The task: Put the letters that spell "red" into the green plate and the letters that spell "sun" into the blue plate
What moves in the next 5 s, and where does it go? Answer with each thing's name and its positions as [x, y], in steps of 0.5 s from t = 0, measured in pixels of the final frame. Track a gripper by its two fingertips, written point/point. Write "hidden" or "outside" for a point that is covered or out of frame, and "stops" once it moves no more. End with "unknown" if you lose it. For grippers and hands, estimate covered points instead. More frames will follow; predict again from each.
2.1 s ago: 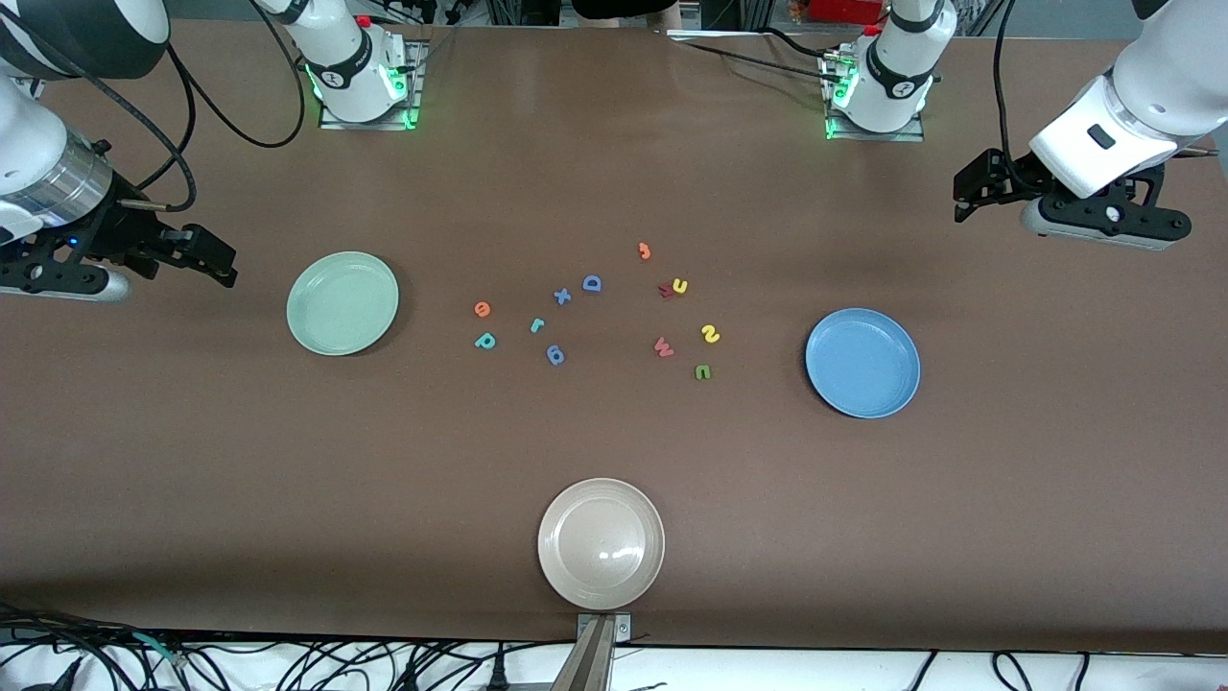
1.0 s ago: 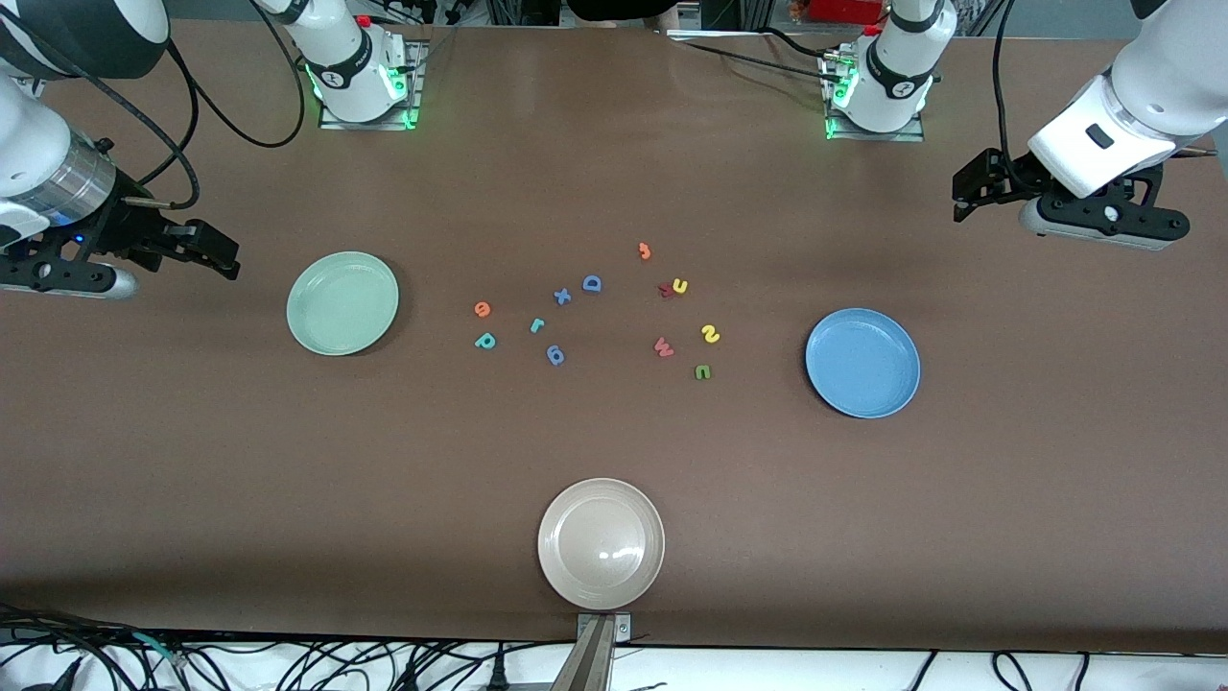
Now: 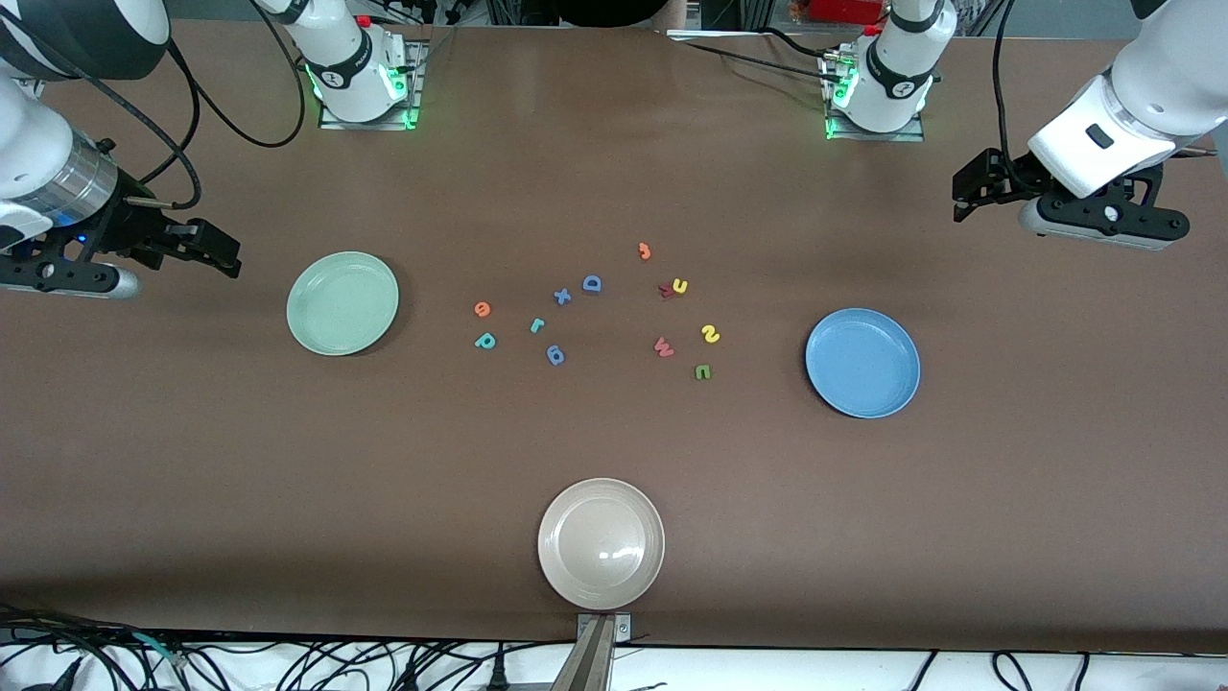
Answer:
robot's left gripper: [958, 214]/[1034, 227] [958, 214]/[1034, 227] [956, 214]/[1032, 227] [954, 210]/[1030, 223] [955, 210]/[1031, 223] [955, 210]/[1031, 223] [958, 211]/[1034, 223] [958, 211]/[1034, 223] [945, 216]/[1020, 230] [843, 233]/[907, 255] [751, 310]/[807, 333]
robot's right gripper: [164, 265]/[235, 272] [165, 265]/[236, 273] [166, 266]/[236, 273] [166, 266]/[237, 273] [167, 266]/[237, 273] [167, 266]/[237, 273] [167, 266]/[237, 273] [168, 266]/[238, 273] [168, 266]/[238, 273] [177, 269]/[246, 278] [249, 282]/[313, 298]

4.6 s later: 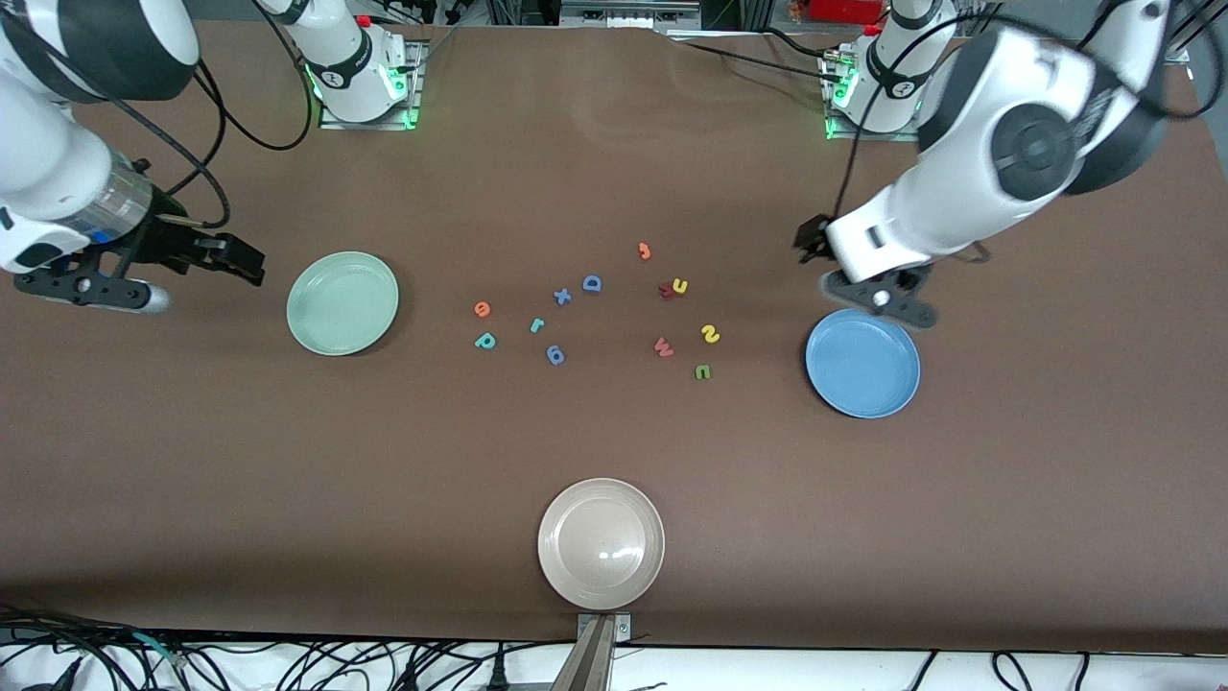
robot's left gripper: [809, 254]/[869, 278] [746, 325]/[799, 347] [712, 350]/[764, 365] [689, 370]/[739, 380] [684, 371]/[732, 379] [684, 370]/[730, 378] [683, 366]/[727, 374] [694, 368]/[709, 371] [698, 367]/[712, 370] [751, 377]/[766, 381] [843, 396]/[858, 403]
robot's right gripper: [189, 269]/[257, 280] [276, 286]/[336, 307] [385, 286]/[434, 318] [427, 293]/[471, 324] [449, 288]/[488, 317] [452, 286]/[489, 313] [462, 294]/[495, 319] [468, 293]/[499, 317] stops

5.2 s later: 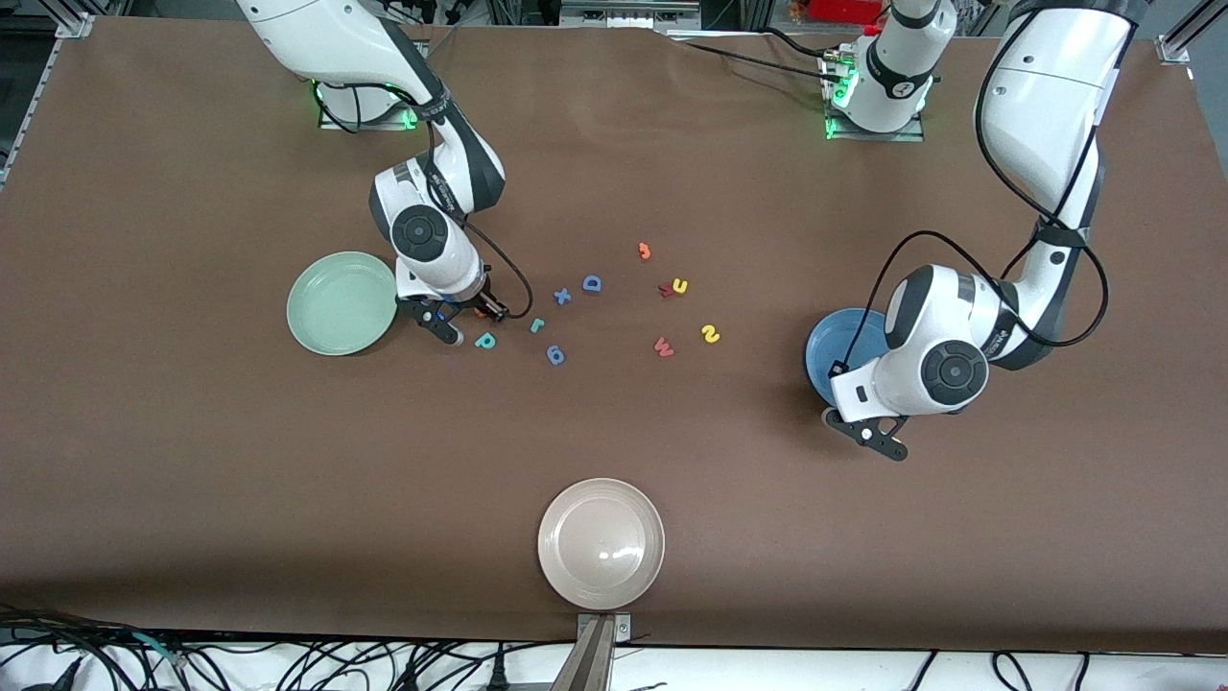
yellow letter s: [710, 334] [710, 334] [710, 334] hidden hidden hidden hidden hidden hidden hidden [850, 347]
robot's left gripper: [844, 387]/[858, 395] [814, 373]/[854, 396] [750, 347]/[796, 370] [691, 315]/[738, 332] [693, 321]/[737, 335] [694, 324]/[730, 335] [699, 326]/[718, 332] [705, 329]/[725, 334] [782, 351]/[802, 360] [853, 352]/[871, 364] [852, 341]/[871, 354]
robot's right gripper: [474, 298]/[496, 315] [463, 301]/[485, 319] [463, 301]/[485, 319] [466, 301]/[487, 318] [472, 302]/[491, 318] [477, 305]/[488, 314] [457, 296]/[469, 305] [359, 283]/[373, 291] [300, 276]/[315, 281] [310, 276]/[324, 281] [310, 277]/[326, 282]

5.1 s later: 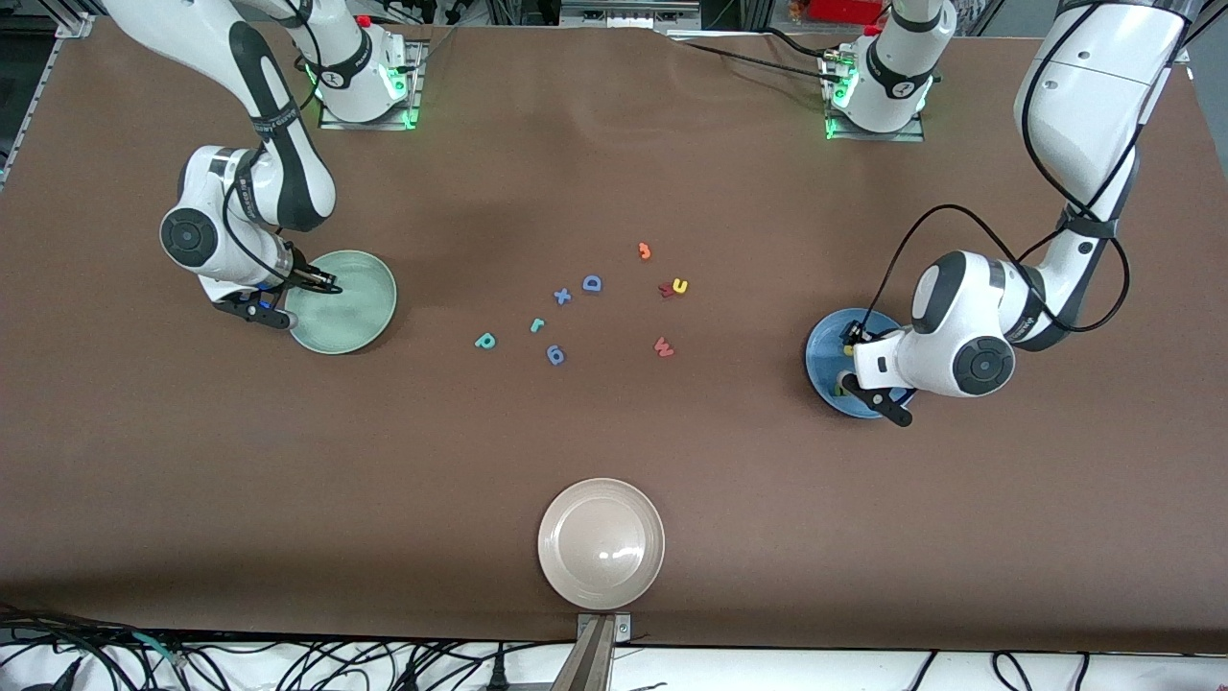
robot's left gripper: [848, 339]/[873, 357] [826, 334]/[866, 366] [758, 304]/[805, 329] [750, 299]/[798, 321] [747, 291]/[795, 313] [729, 269]/[777, 287] [682, 256]/[729, 271] [670, 264]/[709, 284] [675, 270]/[710, 290] [672, 272]/[703, 290] [672, 274]/[700, 291]
robot's right gripper: [308, 276]/[328, 283] [295, 277]/[336, 290] [310, 286]/[352, 304] [391, 299]/[432, 327] [444, 321]/[481, 350] [461, 329]/[496, 357] [469, 328]/[501, 354] [478, 337]/[496, 351] [482, 340]/[493, 348] [472, 334]/[483, 343] [412, 320]/[425, 329]

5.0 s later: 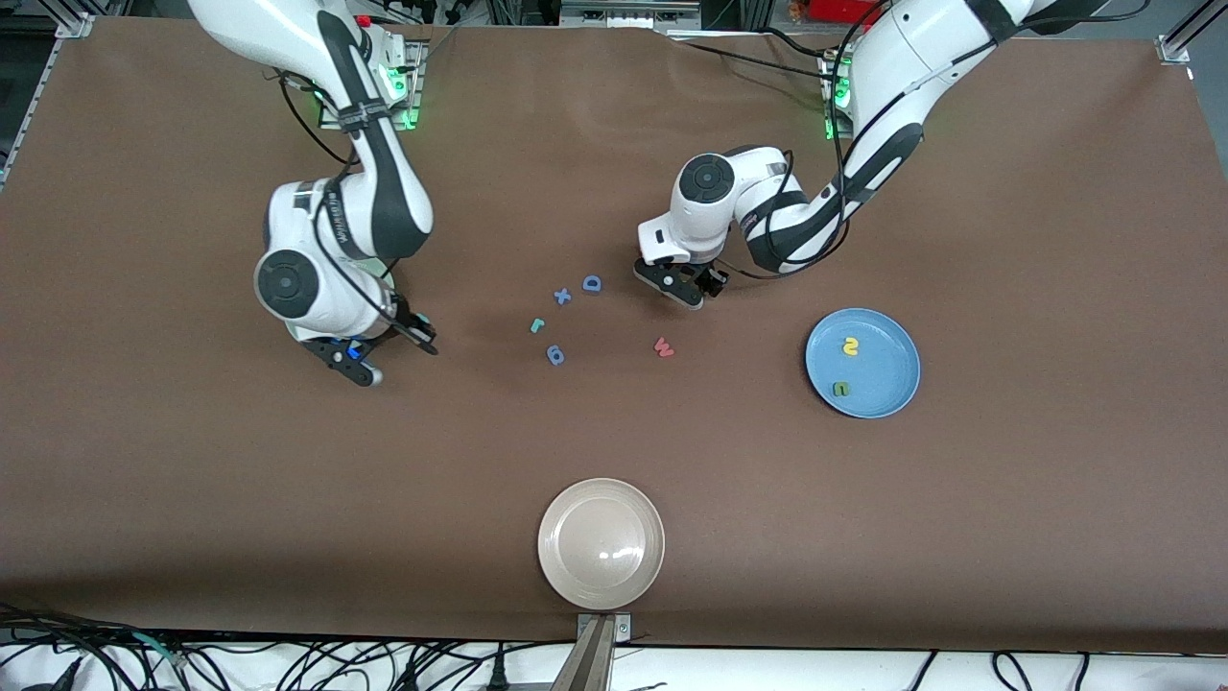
yellow letter u: hidden hidden hidden [693, 296] [768, 343] hidden hidden hidden [871, 344] stops
robot's left gripper: [672, 274]/[700, 291] [678, 282]/[690, 289] [679, 284]/[690, 291] [691, 290]/[703, 297] [764, 327]/[776, 337] [849, 351]/[860, 362] [883, 337]/[893, 347] [883, 337]/[893, 347] [873, 332]/[902, 360] [884, 337]/[922, 374] [894, 337]/[935, 377]
robot's right gripper: [413, 320]/[426, 329] [347, 315]/[361, 322] [328, 303]/[342, 308] [337, 293]/[349, 298] [349, 292]/[361, 297] [338, 290]/[369, 301] [319, 285]/[361, 302] [295, 285]/[341, 303] [344, 281]/[392, 309] [445, 295]/[486, 328] [509, 309]/[545, 341]

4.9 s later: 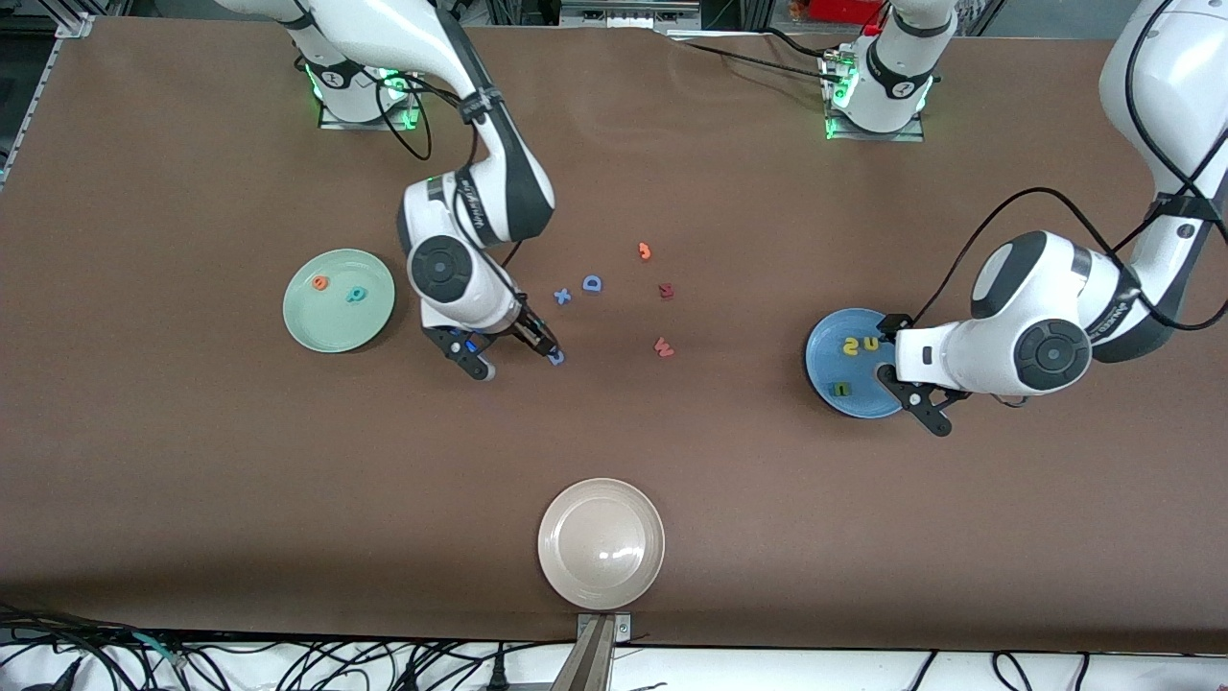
robot's left gripper: [887, 337]/[927, 376] [942, 332]/[995, 374] [984, 325]/[1049, 370] [1001, 322]/[1074, 358] [1002, 318]/[1075, 349] [1015, 313]/[1091, 343] [1020, 303]/[1099, 331] [1001, 303]/[1071, 323] [1017, 284]/[1093, 299] [1027, 260]/[1104, 273] [1019, 247]/[1097, 261]
robot's right gripper: [504, 309]/[541, 341] [505, 312]/[538, 342] [517, 302]/[550, 330] [520, 304]/[548, 328] [525, 311]/[538, 322] [526, 315]/[533, 320] [515, 317]/[516, 319] [446, 299]/[446, 300] [446, 297]/[446, 297] [451, 293]/[457, 297] [461, 300]/[499, 324]

